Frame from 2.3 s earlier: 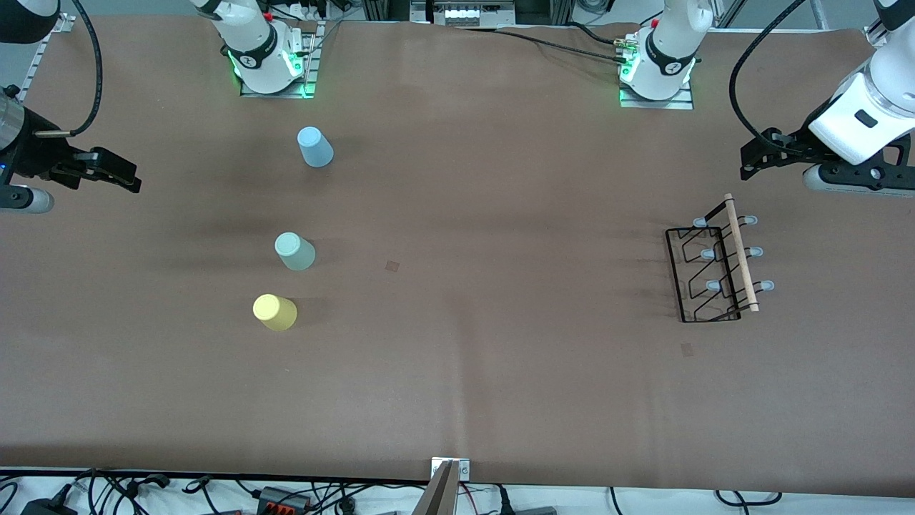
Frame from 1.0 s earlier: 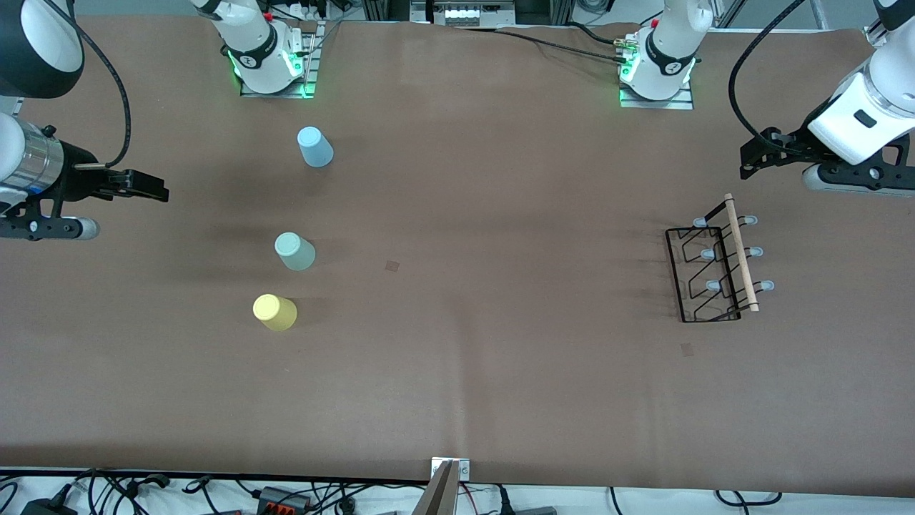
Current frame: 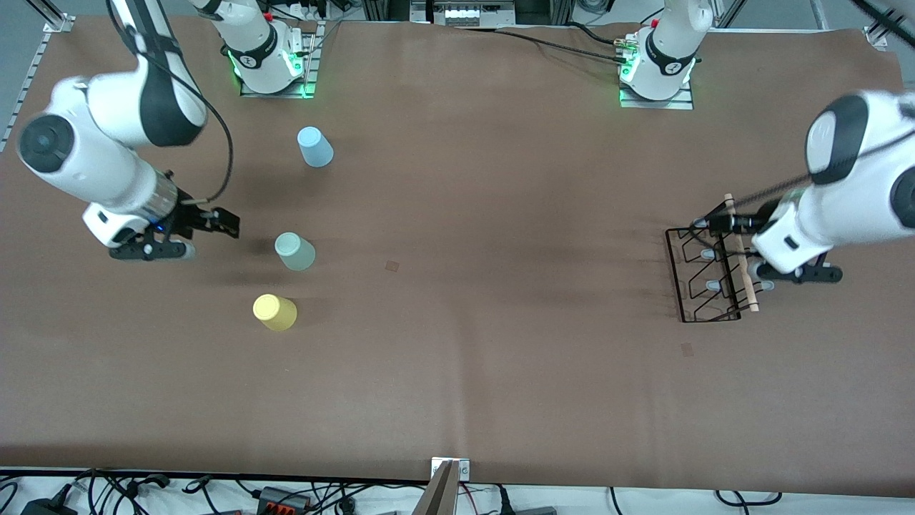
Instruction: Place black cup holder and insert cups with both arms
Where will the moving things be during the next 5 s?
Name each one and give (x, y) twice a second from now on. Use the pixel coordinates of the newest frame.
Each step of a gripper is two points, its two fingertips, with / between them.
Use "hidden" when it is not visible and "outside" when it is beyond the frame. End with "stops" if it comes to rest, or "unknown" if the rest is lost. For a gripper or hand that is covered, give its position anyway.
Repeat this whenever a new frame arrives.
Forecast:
black wire cup holder with wooden handle: (715, 266) (715, 266) (715, 266) (713, 264) (710, 260) (708, 256) (623, 247) (521, 243) (472, 240) stops
robot's left gripper: (714, 228)/(761, 230) (727, 256)/(771, 255) (719, 257)/(755, 256) (729, 255)/(746, 255) (729, 254)/(736, 254) (722, 245)/(730, 246) (635, 233)/(643, 234) (519, 225)/(527, 226) (465, 222)/(473, 223) (464, 223)/(471, 223) (458, 228)/(487, 230)
robot's right gripper: (191, 235)/(234, 234) (221, 245)/(262, 245) (226, 237)/(268, 236) (235, 224)/(278, 220) (235, 223)/(278, 220) (238, 221)/(280, 218) (237, 220)/(280, 216) (236, 225)/(278, 223) (258, 243)/(296, 244) (269, 247)/(305, 248) (272, 251)/(308, 252)

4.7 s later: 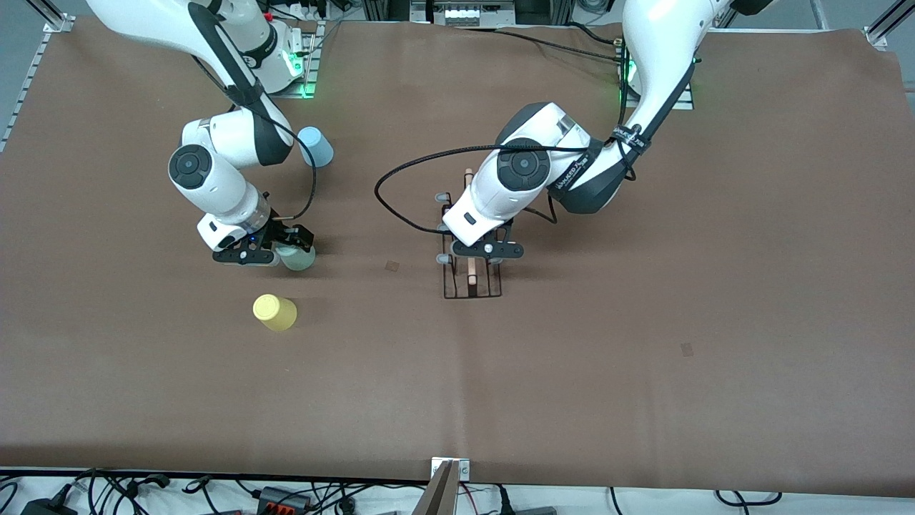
pale green cup: (295, 252) (294, 252) (292, 241) (295, 228) (371, 187) (440, 174) (441, 186) (443, 201) (443, 210) stops
robot's left gripper: (463, 224)/(474, 224) (454, 227)/(494, 230) (525, 216)/(573, 213) (658, 198)/(712, 193) (736, 204)/(790, 207) (755, 198)/(813, 204) (755, 195)/(812, 199) stops
robot's right gripper: (270, 248)/(306, 249) (274, 251)/(308, 252) (279, 253)/(304, 254) (271, 227)/(300, 228) (356, 177)/(385, 184) (424, 165)/(451, 173) (423, 179)/(449, 186) (423, 182)/(455, 192) (374, 201)/(413, 212) (255, 253)/(297, 254) (249, 287)/(290, 283)

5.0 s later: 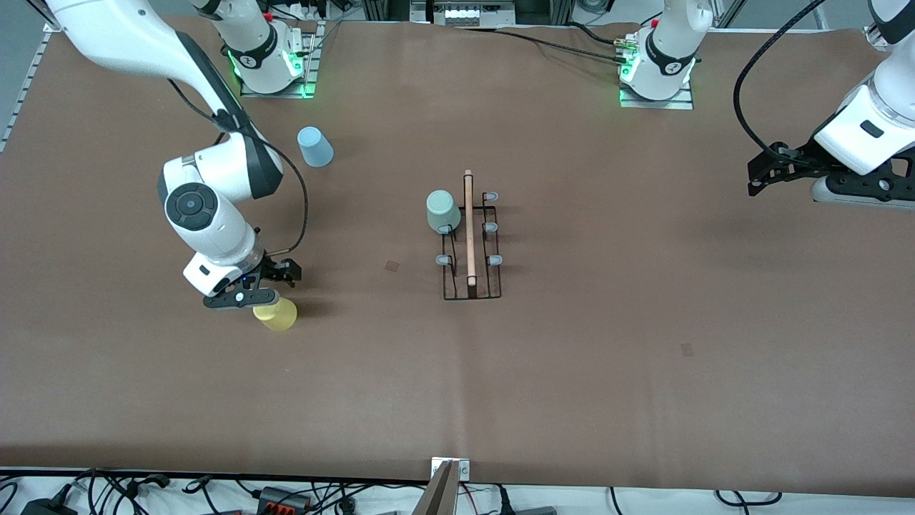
yellow cup: (274, 312) (275, 312) (279, 313) (290, 302) (367, 262) (429, 248) (442, 252) (442, 256) (446, 267) stops
robot's right gripper: (249, 288)/(290, 284) (248, 308)/(288, 304) (259, 314)/(288, 311) (257, 305)/(287, 303) (350, 252)/(380, 258) (415, 239)/(444, 246) (422, 248)/(450, 255) (424, 253)/(451, 260) (414, 254)/(453, 263) (337, 256)/(380, 268) (150, 220)/(203, 230)

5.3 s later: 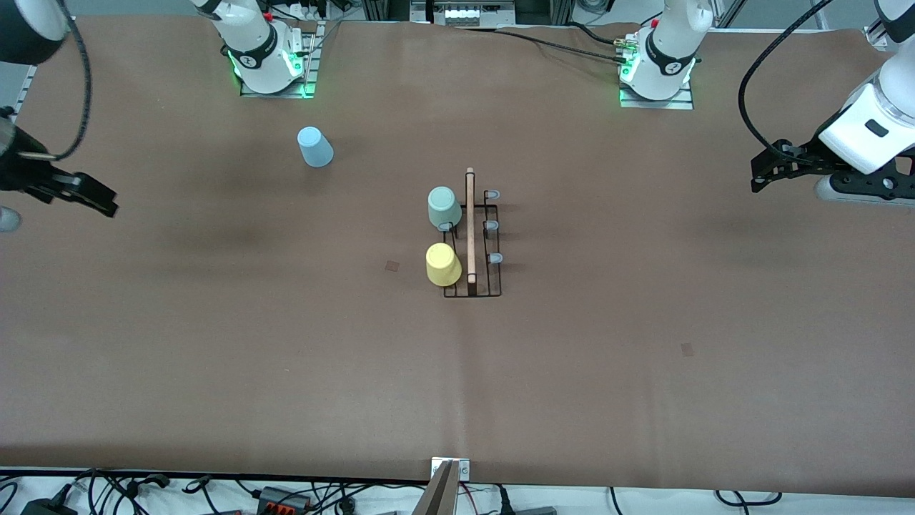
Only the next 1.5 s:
robot's right gripper: (57, 199)/(114, 212) (79, 185)/(131, 194) (68, 180)/(121, 190) (66, 180)/(121, 187)

